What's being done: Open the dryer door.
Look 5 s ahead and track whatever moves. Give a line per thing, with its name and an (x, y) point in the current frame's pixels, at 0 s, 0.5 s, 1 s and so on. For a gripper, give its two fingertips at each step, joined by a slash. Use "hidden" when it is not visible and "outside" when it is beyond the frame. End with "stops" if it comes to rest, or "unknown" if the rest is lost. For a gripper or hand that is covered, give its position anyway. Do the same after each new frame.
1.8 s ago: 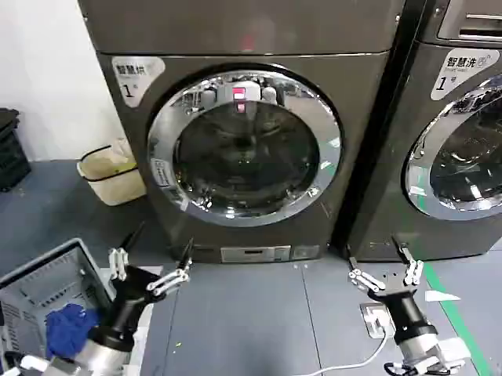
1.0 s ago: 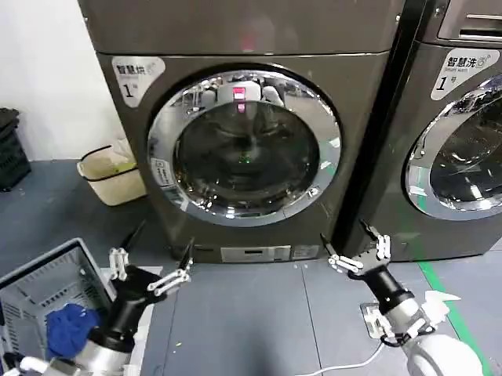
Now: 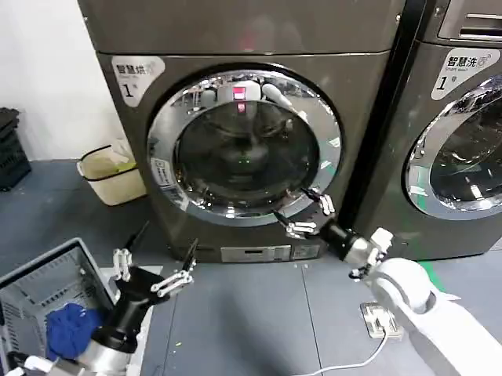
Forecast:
round chrome-rimmed glass dryer door: (244, 147) (244, 147) (244, 147) (244, 147) (244, 147) (244, 147) (244, 147) (244, 147) (243, 149) (242, 151) (241, 159)
left gripper: (149, 221)/(198, 238) (149, 221)/(197, 238) (148, 221)/(196, 238) (147, 220)/(195, 237) (147, 220)/(195, 237) (147, 219)/(195, 236) (147, 219)/(195, 235) (146, 218)/(194, 234) (144, 217)/(191, 233) (132, 218)/(180, 233) (101, 215)/(151, 226)
right gripper: (272, 210)/(300, 188) (250, 200)/(278, 179) (227, 193)/(255, 172) (208, 193)/(234, 172) (195, 191)/(221, 170) (177, 192)/(204, 169) (160, 193)/(186, 169) (151, 193)/(177, 170) (144, 198)/(171, 173) (140, 208)/(168, 179) (144, 231)/(170, 196)

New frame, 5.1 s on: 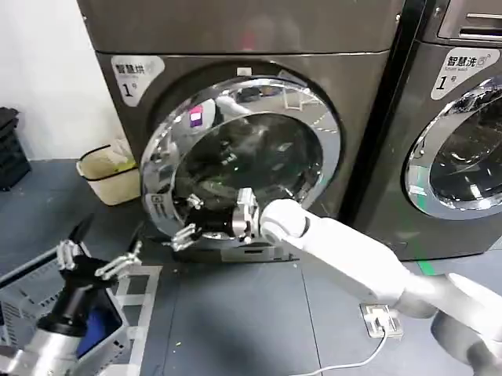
round chrome-rimmed glass dryer door: (241, 161) (242, 172) (249, 187) (264, 199) (280, 212) (296, 224) (336, 231) (377, 237) (407, 240) (422, 231) (432, 204)
left gripper: (93, 213)/(144, 222) (61, 206)/(111, 214) (90, 195)/(136, 208) (147, 196)/(184, 222) (205, 198)/(231, 237) (262, 199)/(279, 251) (291, 198)/(310, 247) (320, 198)/(341, 243) (341, 191)/(366, 233) (351, 178)/(379, 216) (362, 171)/(393, 205)
right gripper: (146, 237)/(172, 201) (162, 269)/(179, 222) (187, 306)/(191, 249) (248, 296)/(254, 243) (308, 286)/(317, 237) (369, 277)/(380, 231) outside outside outside outside outside

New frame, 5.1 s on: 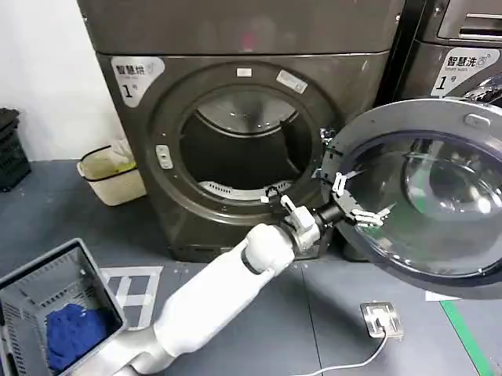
round chrome-rimmed glass dryer door: (434, 199) (434, 187) stops
left gripper: (365, 170)/(396, 203) (366, 172)/(398, 204) (329, 177)/(361, 211) (260, 170)/(293, 205) (194, 193)/(231, 214) (107, 215)/(144, 219) (38, 239)/(83, 233) (60, 278)/(93, 269) (63, 298)/(90, 282) (52, 305)/(77, 280) (50, 308)/(76, 282)

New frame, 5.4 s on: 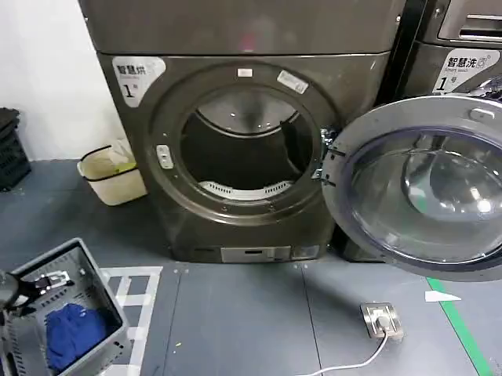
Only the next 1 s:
left gripper: (49, 310)/(76, 283) (48, 316)/(77, 288) (47, 320)/(78, 292)

